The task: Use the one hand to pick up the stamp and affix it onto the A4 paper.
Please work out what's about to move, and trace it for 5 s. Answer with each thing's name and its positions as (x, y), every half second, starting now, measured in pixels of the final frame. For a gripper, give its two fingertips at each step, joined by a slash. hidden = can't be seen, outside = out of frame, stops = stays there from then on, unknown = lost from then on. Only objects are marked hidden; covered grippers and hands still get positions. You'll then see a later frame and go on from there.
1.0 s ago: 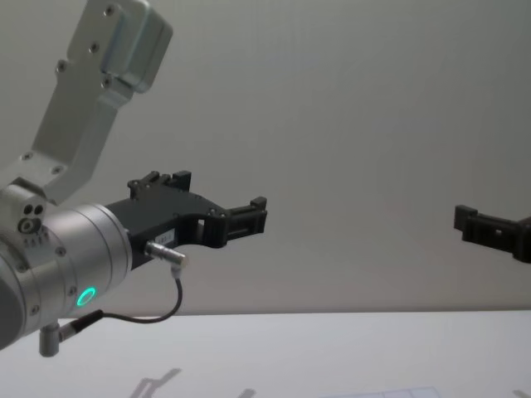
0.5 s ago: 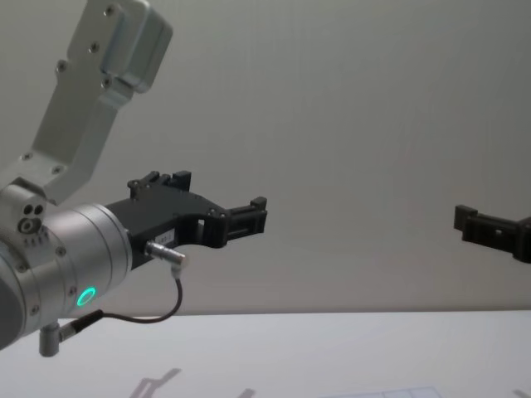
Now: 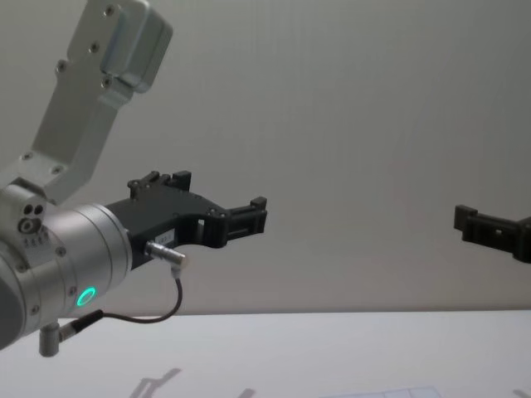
brown wooden stamp: hidden hidden hidden hidden hidden hidden hidden hidden (509, 349) (458, 318) (380, 359)
right gripper: (460, 216)/(529, 192) (469, 221)/(529, 197) (506, 246)/(529, 222) outside outside outside outside outside (489, 342)/(513, 331) (440, 311)/(464, 300) (363, 353)/(387, 340)

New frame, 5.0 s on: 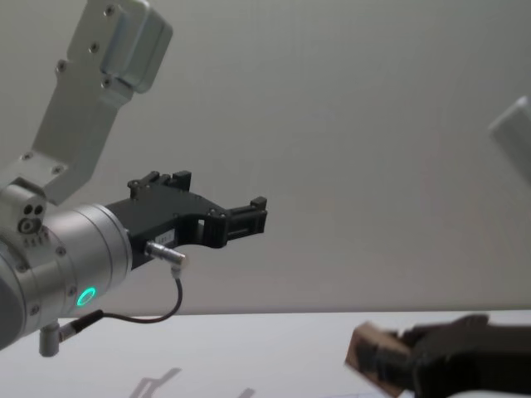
brown wooden stamp: (380, 359) hidden hidden hidden (392, 345) hidden hidden hidden hidden hidden hidden
white grid paper: (397, 394) (397, 394) (388, 393) (379, 392) (373, 391) stops
right gripper: (363, 353)/(387, 340) outside outside outside (375, 339)/(397, 328) outside outside outside outside outside outside

